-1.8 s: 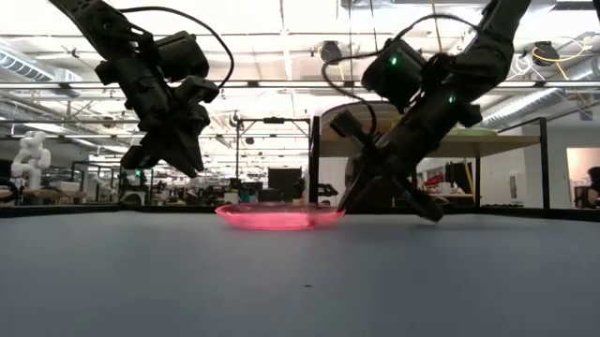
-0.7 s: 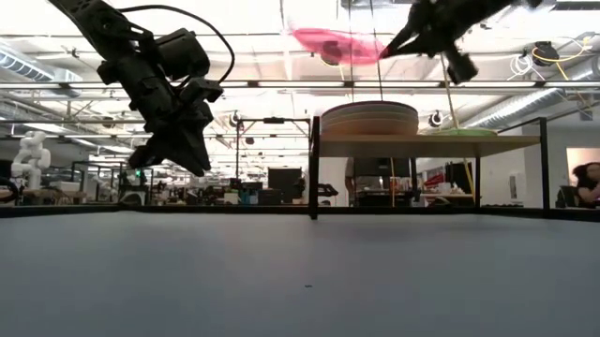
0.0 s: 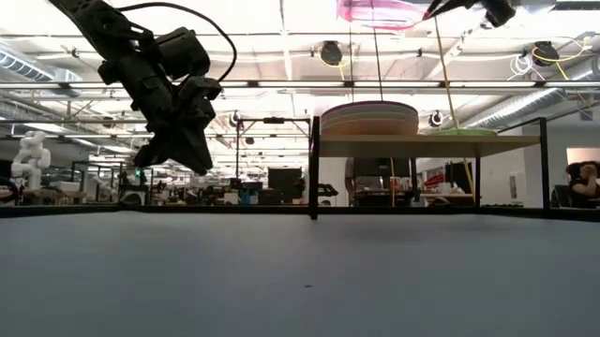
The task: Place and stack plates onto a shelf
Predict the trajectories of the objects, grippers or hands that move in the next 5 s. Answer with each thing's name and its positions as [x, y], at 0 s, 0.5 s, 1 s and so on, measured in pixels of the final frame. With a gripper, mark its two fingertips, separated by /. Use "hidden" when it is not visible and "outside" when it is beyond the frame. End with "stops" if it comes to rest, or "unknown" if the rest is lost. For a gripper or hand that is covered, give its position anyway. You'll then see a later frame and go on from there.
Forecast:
translucent pink plate: [382, 12] [409, 22] [427, 46] [428, 76] [450, 111] [453, 116] [456, 123] [456, 124] [457, 130] stops
robot's left gripper: [204, 174]/[209, 168] [227, 157]/[231, 150] [241, 130]/[243, 122] [256, 86]/[256, 78] [257, 48]/[255, 40] stops
robot's right gripper: [422, 21]/[422, 21] [445, 23]/[445, 23] [461, 37]/[461, 37] [465, 68]/[465, 68] [486, 101]/[486, 101] [493, 106]/[493, 106] [492, 110]/[492, 110] [491, 111]/[491, 111] [492, 123]/[492, 123] [490, 123]/[496, 125] [469, 103]/[480, 110]

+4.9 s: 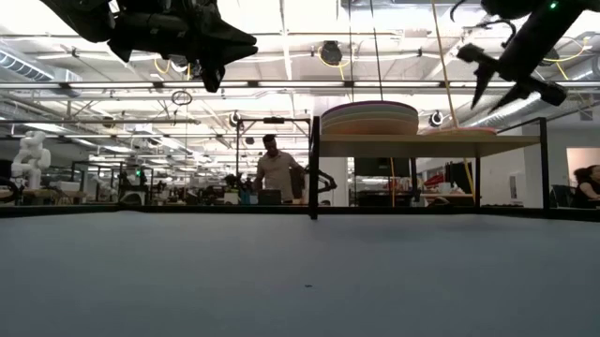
robot's left gripper: [257, 50]/[255, 42] [258, 55]/[257, 48] [257, 64]/[256, 57] [259, 66]/[258, 61] [254, 63]/[253, 59] [249, 74]/[249, 74] [249, 71]/[249, 71] [248, 61]/[248, 61] [246, 74]/[246, 74] [203, 99]/[203, 99] [195, 85]/[195, 85]
robot's right gripper: [473, 109]/[485, 115] [453, 74]/[459, 81] [441, 43]/[441, 43] [439, 35]/[439, 35] [427, 49]/[427, 49] [426, 58]/[426, 58] [438, 42]/[438, 42] [443, 86]/[443, 86] [445, 108]/[445, 108] [444, 123]/[444, 123] [449, 136]/[449, 136]

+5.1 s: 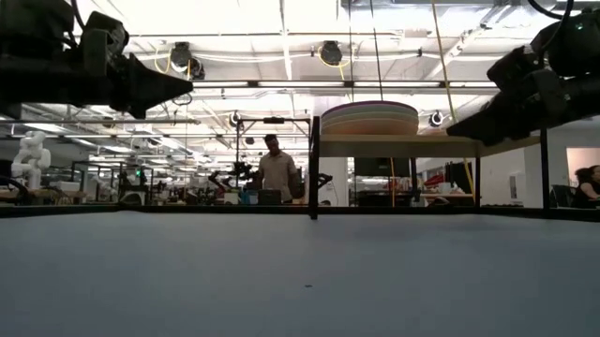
robot's left gripper: [193, 86]/[193, 85] [186, 89]/[186, 89] [186, 92]/[186, 92] [185, 97]/[185, 97] [185, 99]/[185, 99] [184, 100]/[184, 100] [180, 103]/[180, 103] [180, 102]/[180, 102] [172, 74]/[171, 74] [159, 71]/[159, 71] [145, 81]/[145, 81]
robot's right gripper: [450, 135]/[450, 135] [457, 126]/[457, 126] [468, 106]/[468, 106] [478, 97]/[478, 97] [472, 96]/[472, 96] [473, 114]/[473, 114] [474, 92]/[474, 92] stops

